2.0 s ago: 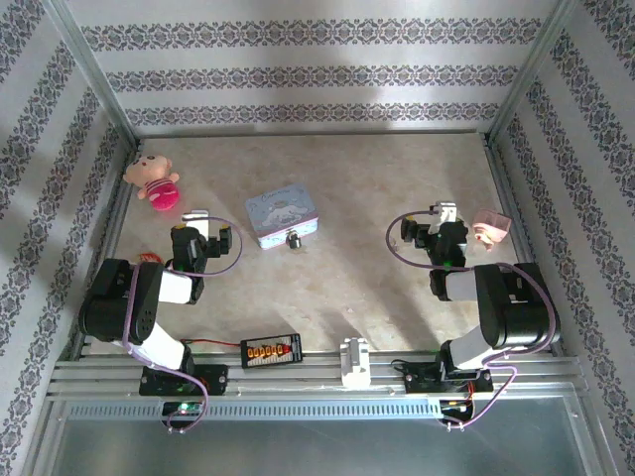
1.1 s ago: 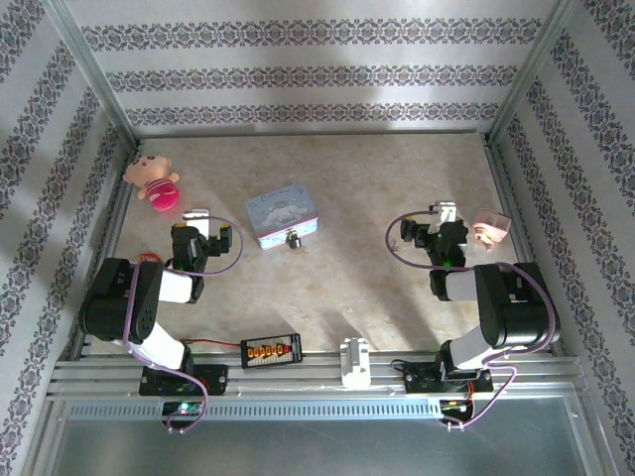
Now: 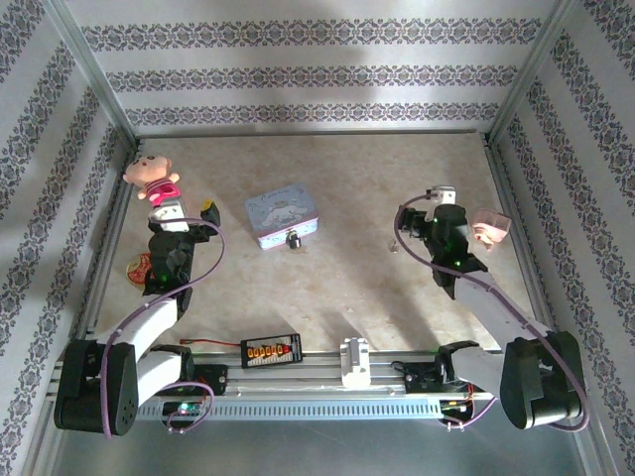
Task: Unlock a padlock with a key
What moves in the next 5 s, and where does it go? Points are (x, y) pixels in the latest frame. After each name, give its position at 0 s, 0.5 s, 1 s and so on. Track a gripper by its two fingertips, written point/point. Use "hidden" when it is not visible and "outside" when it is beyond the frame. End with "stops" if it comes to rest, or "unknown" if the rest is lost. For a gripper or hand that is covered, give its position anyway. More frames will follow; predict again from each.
robot's left gripper: (170, 204)/(206, 199) (183, 203)/(215, 195) (191, 207)/(220, 198) (191, 207)/(221, 197) (191, 207)/(221, 198) (191, 206)/(221, 196) (190, 205)/(220, 195) (190, 205)/(220, 195) (190, 206)/(220, 196) (190, 206)/(220, 196) (212, 204)/(237, 195)
robot's right gripper: (406, 206)/(436, 207) (393, 233)/(416, 237) (393, 239)/(405, 243) (390, 239)/(400, 243) (391, 244)/(401, 247) (395, 249)/(401, 251) (395, 247)/(401, 249) (393, 250)/(402, 253) (393, 252)/(400, 254) (397, 249)/(398, 249) (383, 229)/(383, 229)

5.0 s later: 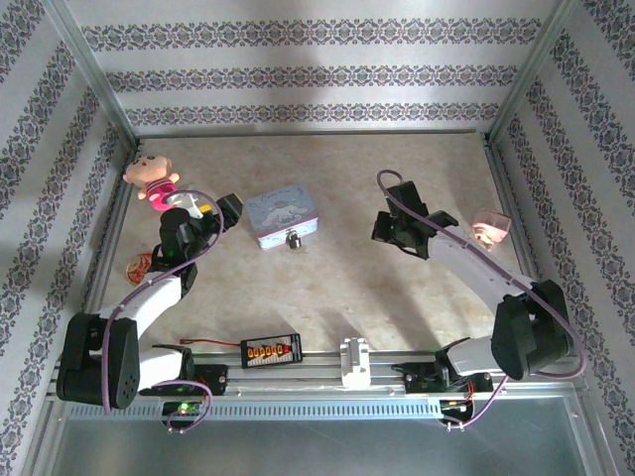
small silver key: hidden hidden hidden hidden hidden hidden (343, 218) (332, 232) (323, 242) (319, 244) (336, 217)
robot's left gripper: (211, 204)/(236, 195) (292, 212)/(313, 214) (334, 226)/(345, 239) (350, 211)/(359, 223) (356, 205)/(361, 211) (353, 213)/(353, 213) (337, 232)/(337, 232) (321, 252)/(321, 252) (320, 252)/(320, 252) (315, 244)/(316, 258) (311, 214)/(320, 230)
robot's right gripper: (383, 229)/(383, 229) (361, 214)/(362, 214) (361, 203)/(361, 203) (355, 202)/(355, 202) (352, 203)/(352, 203) (348, 206)/(353, 208) (342, 218)/(350, 215) (327, 240)/(333, 233) (322, 246)/(323, 243) (325, 243)/(325, 243) (345, 217)/(345, 217)

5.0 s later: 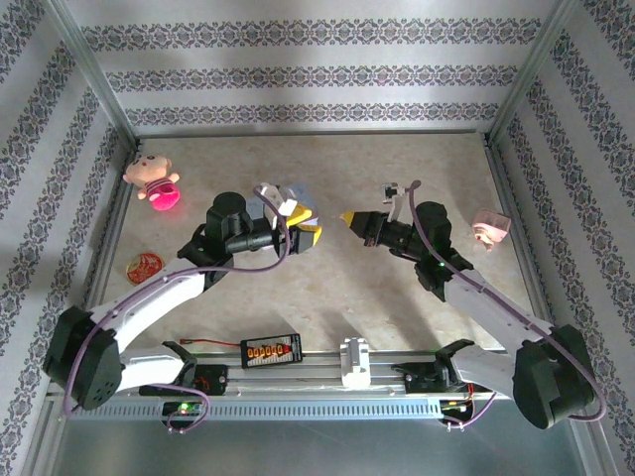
small silver key: (336, 217) (334, 203) (332, 202) (330, 201) (328, 200) (327, 200) (326, 199) (326, 199) (325, 199) (321, 198) (317, 219)
robot's left gripper: (311, 214)/(320, 229) (323, 198)/(329, 206) (326, 198)/(329, 204) (328, 200)/(328, 201) (324, 196)/(326, 200) (321, 193)/(324, 198) (323, 199)/(325, 201) (323, 199)/(325, 201) (321, 198)/(322, 198) (317, 198)/(317, 198) (309, 221)/(309, 221)
robot's right gripper: (345, 216)/(345, 216) (343, 204)/(343, 204) (336, 200)/(336, 200) (333, 201)/(333, 201) (333, 201)/(333, 201) (331, 201)/(331, 201) (331, 200)/(331, 200) (331, 200)/(331, 200) (330, 200)/(330, 200) (337, 199)/(342, 197) (337, 221)/(341, 210)

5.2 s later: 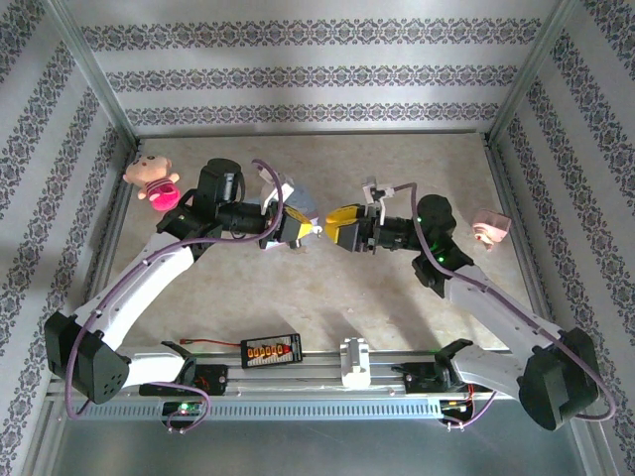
small silver key: (316, 230) (314, 232) (313, 232) (313, 232) hidden hidden hidden hidden (360, 240) stops
robot's left gripper: (310, 228)/(310, 228) (309, 231)/(309, 231) (309, 231)/(309, 231) (307, 224)/(309, 231) (267, 199)/(297, 205) (276, 237)/(309, 233) (279, 247)/(304, 245) (288, 236)/(307, 235) (286, 235)/(305, 233) (286, 235)/(303, 233) (288, 232)/(298, 231)
robot's right gripper: (325, 229)/(327, 220) (317, 233)/(317, 228) (315, 233)/(315, 230) (315, 230)/(315, 230) (346, 221)/(346, 221) (363, 240)/(363, 240) (365, 247)/(365, 247) (365, 247)/(365, 247) (364, 241)/(364, 241) stops

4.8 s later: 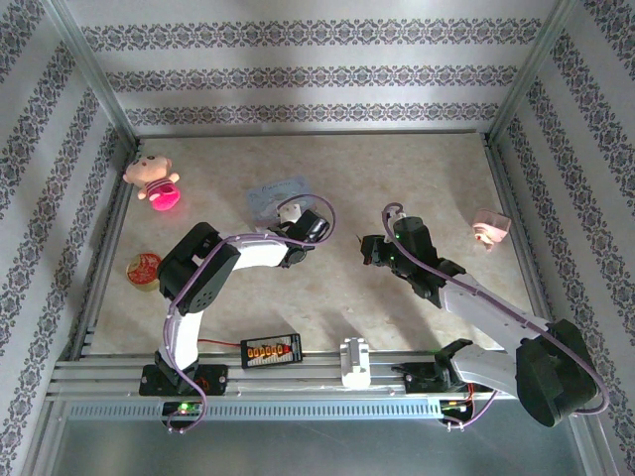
small silver key: (358, 238) (357, 242) (356, 244) (356, 245) (355, 246) (355, 247) (354, 249) (344, 256) (329, 256) stops
light blue tin box: (281, 206) (283, 203) (284, 203) (284, 204) (284, 206) (284, 207) (288, 209) (296, 213) stops
robot's left gripper: (287, 233)/(300, 231) (294, 227)/(297, 227) (294, 238)/(306, 235) (291, 237)/(307, 233) (291, 232)/(305, 229) (296, 231)/(304, 230) (300, 240)/(308, 237) (314, 245)/(321, 241) (318, 243)/(324, 239) stops
robot's right gripper: (362, 241)/(362, 242) (361, 242)/(362, 242) (359, 249)/(359, 249) (359, 249)/(359, 249) (358, 250)/(358, 250) (358, 250)/(358, 250) (358, 249)/(358, 249) (346, 256)/(347, 256) (331, 258)/(331, 258) (328, 254)/(328, 254) (328, 254)/(328, 254)

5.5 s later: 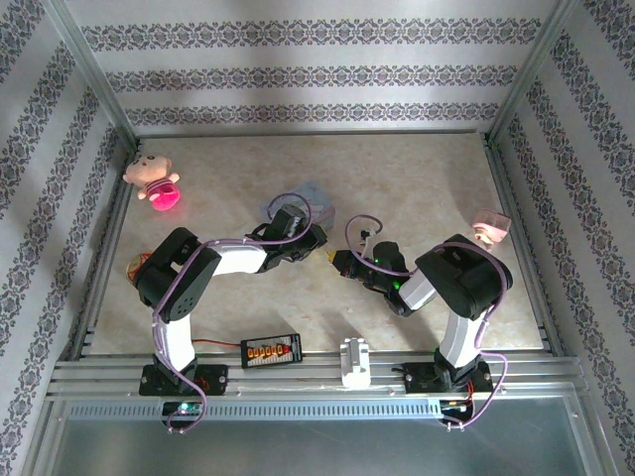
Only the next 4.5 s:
small silver key: (326, 254) (328, 249) (335, 250) (338, 251) (337, 252) (335, 254) (337, 258) (346, 256) (356, 254) (357, 254)
light blue tin box: (300, 212) (300, 211) (297, 211) (296, 211) (297, 211) (303, 216) (312, 211) stops
robot's left gripper: (319, 240)/(324, 236) (321, 239)/(326, 234) (310, 243)/(321, 234) (310, 238)/(318, 234) (315, 235)/(318, 234) (323, 242)/(325, 241) (329, 239)/(332, 238) (320, 244)/(332, 239) (307, 248)/(331, 244) (308, 240)/(331, 238)
robot's right gripper: (331, 255)/(331, 255) (333, 252)/(333, 252) (341, 252)/(341, 252) (343, 253)/(343, 253) (343, 253)/(343, 253) (339, 256)/(339, 256) (342, 258)/(343, 258) (350, 256)/(350, 256) (361, 255)/(361, 255) (362, 255)/(362, 256)

